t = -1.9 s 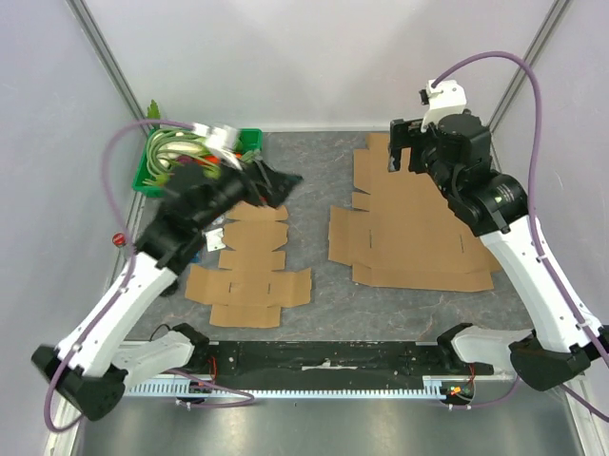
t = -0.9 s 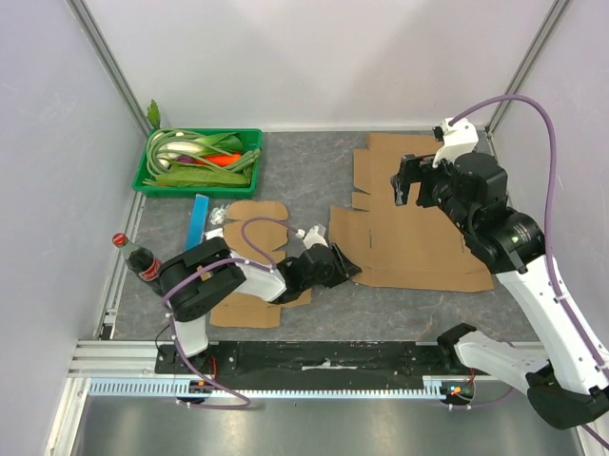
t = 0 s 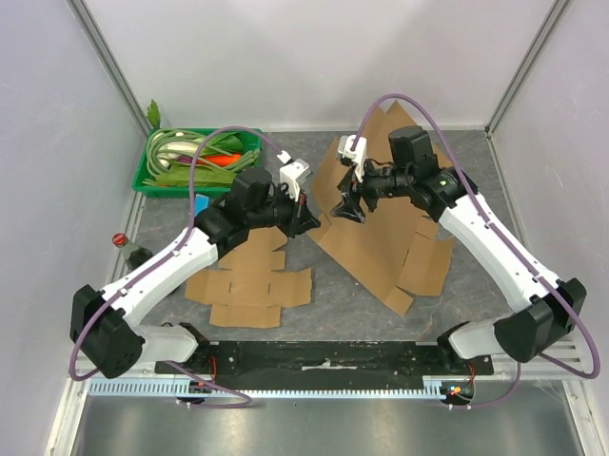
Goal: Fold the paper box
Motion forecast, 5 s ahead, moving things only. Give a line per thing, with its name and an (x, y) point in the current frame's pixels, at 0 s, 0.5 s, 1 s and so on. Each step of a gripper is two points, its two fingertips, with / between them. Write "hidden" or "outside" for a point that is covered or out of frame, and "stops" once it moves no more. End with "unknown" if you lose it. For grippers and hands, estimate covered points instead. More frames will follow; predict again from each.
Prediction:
large brown cardboard box: (388, 211) (388, 223) (391, 227) (398, 228) (414, 226) (406, 216) (387, 208) (370, 237) (362, 249) stops
robot's left gripper: (320, 223)/(320, 223) (314, 229)/(314, 229) (313, 228)/(313, 228) (276, 205)/(299, 221) (314, 222)/(327, 232) (322, 202)/(331, 213) (324, 186)/(324, 186) (317, 195)/(317, 195) (314, 195)/(314, 195) (310, 192)/(310, 192) (275, 151)/(292, 168)
robot's right gripper: (331, 212)/(336, 189) (316, 224)/(315, 210) (315, 228)/(315, 228) (322, 189)/(322, 189) (353, 156)/(353, 156) (370, 137)/(370, 137) (399, 94)/(426, 74) (338, 143)/(345, 116) (326, 167)/(327, 149) (328, 168)/(328, 168) (356, 170)/(356, 170)

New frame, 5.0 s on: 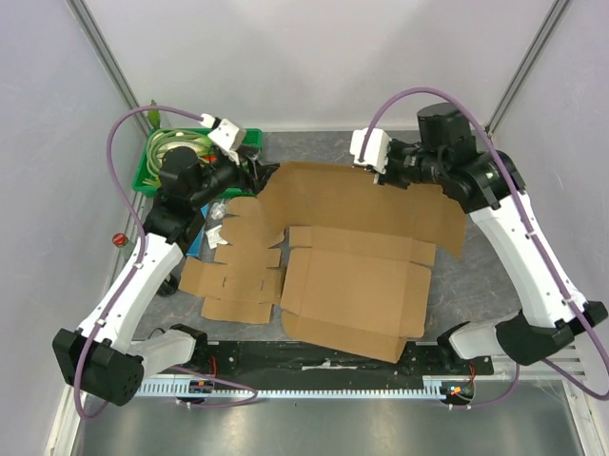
large brown cardboard box: (360, 251) (361, 245) (359, 246) (361, 249) (366, 246) (391, 240) (390, 236) (386, 236) (376, 246) (359, 261) (374, 252)
robot's left gripper: (262, 149)/(280, 163) (276, 163)/(284, 171) (295, 174)/(295, 174) (305, 169)/(305, 169) (304, 173)/(319, 176) (306, 214)/(322, 216) (313, 211)/(330, 211) (326, 207)/(332, 208) (333, 215)/(333, 215) (317, 227)/(331, 229) (299, 207)/(316, 208)
robot's right gripper: (367, 167)/(367, 167) (370, 166)/(370, 166) (351, 183)/(356, 163) (336, 169)/(336, 169) (370, 165)/(370, 165) (387, 158)/(387, 158) (381, 157)/(381, 157) (381, 153)/(381, 153) (375, 167)/(375, 167) (375, 182)/(375, 182) (383, 176)/(383, 176)

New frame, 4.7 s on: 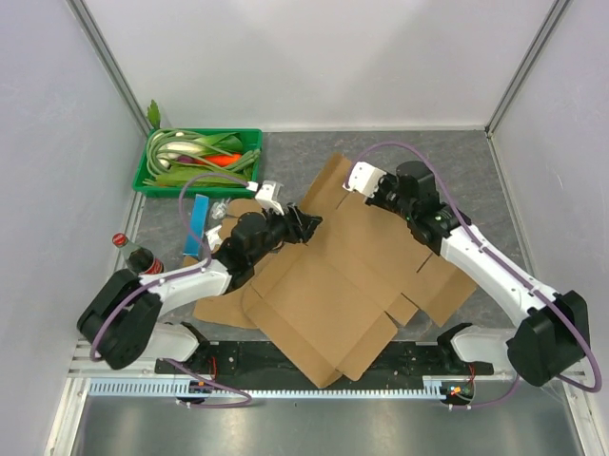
large brown cardboard box: (350, 268) (388, 242) (390, 243) (391, 242) (391, 242) (391, 241) (390, 240) (390, 240) (392, 243) (394, 248) (393, 252)
robot's left gripper: (306, 215)/(320, 217) (306, 200)/(320, 203) (336, 156)/(352, 164) (344, 171)/(349, 175) (329, 172)/(340, 177) (330, 221)/(330, 221) (322, 226)/(322, 226) (322, 226)/(328, 225) (317, 200)/(332, 201) (335, 179)/(335, 179) (337, 185)/(337, 185)
robot's right gripper: (377, 183)/(377, 183) (388, 166)/(388, 166) (381, 169)/(381, 169) (379, 172)/(379, 172) (380, 171)/(380, 171) (384, 170)/(384, 170) (388, 171)/(388, 171) (385, 174)/(385, 174) (385, 175)/(385, 175) (384, 175)/(384, 175) (381, 177)/(381, 177)

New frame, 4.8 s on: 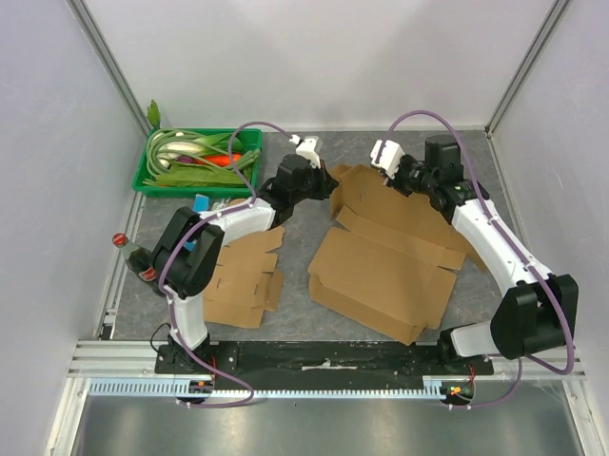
large brown cardboard box: (396, 251) (386, 254) (375, 243) (372, 253) (369, 264) (369, 264) (369, 263) (369, 263) (367, 259) stops
robot's left gripper: (337, 184)/(337, 184) (332, 181)/(332, 181) (328, 176)/(328, 176) (320, 199)/(320, 199) (310, 198)/(320, 200) (327, 182)/(336, 183) (334, 203)/(342, 193) (347, 197)/(351, 191) (345, 189)/(345, 189) (344, 192)/(344, 192) (343, 194)/(343, 194)
robot's right gripper: (383, 174)/(383, 174) (373, 175)/(373, 175) (369, 163)/(369, 163) (358, 193)/(358, 193) (357, 196)/(357, 196) (356, 194)/(356, 194) (356, 193)/(356, 193) (355, 193)/(355, 193) (359, 204)/(379, 176) (361, 212)/(381, 224) (382, 208)/(384, 225)

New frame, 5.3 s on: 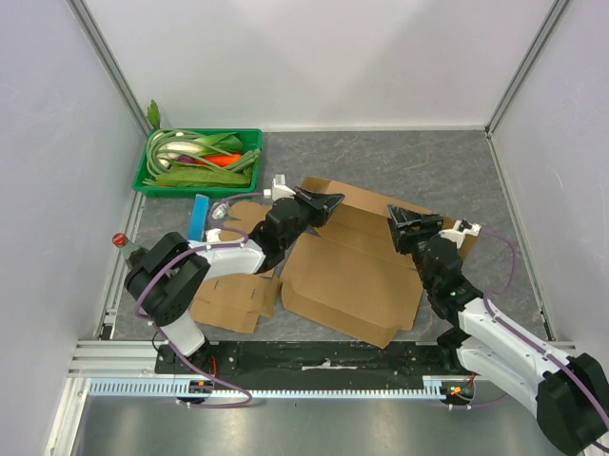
robot's left gripper: (342, 195)/(342, 195) (340, 197)/(341, 195) (294, 203)/(314, 202) (294, 207)/(312, 210) (308, 199)/(308, 199) (313, 216)/(313, 216) (327, 228)/(327, 228) (316, 229)/(330, 234) (296, 214)/(309, 218) (321, 204)/(329, 209) (328, 193)/(331, 194)
robot's right gripper: (390, 205)/(390, 218) (392, 208)/(392, 208) (396, 207)/(396, 207) (396, 208)/(396, 208) (397, 207)/(397, 207) (395, 208)/(395, 208) (394, 213)/(394, 213) (391, 212)/(391, 212) stops

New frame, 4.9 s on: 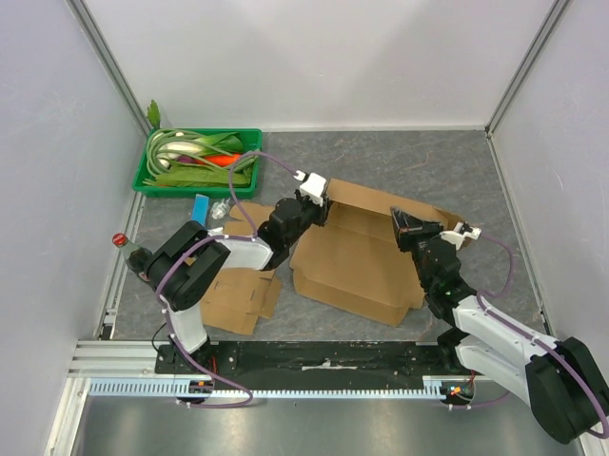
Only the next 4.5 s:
large brown cardboard box: (372, 251) (369, 251) (368, 251) (366, 252) (365, 254) (364, 254) (362, 253) stops
robot's left gripper: (327, 193)/(332, 196) (332, 188)/(332, 188) (312, 202)/(325, 206) (313, 202)/(326, 206) (307, 204)/(323, 207) (293, 228)/(319, 231) (255, 196)/(282, 192) (260, 196)/(287, 193) (258, 210)/(284, 209) (266, 210)/(287, 209)
robot's right gripper: (391, 209)/(391, 209) (393, 207)/(393, 207) (390, 210)/(390, 210) (387, 207)/(387, 207) (386, 208)/(386, 208) (385, 208)/(385, 208) (376, 206)/(376, 206) (368, 211)/(386, 223) (367, 226)/(390, 227) (393, 216)/(424, 220)

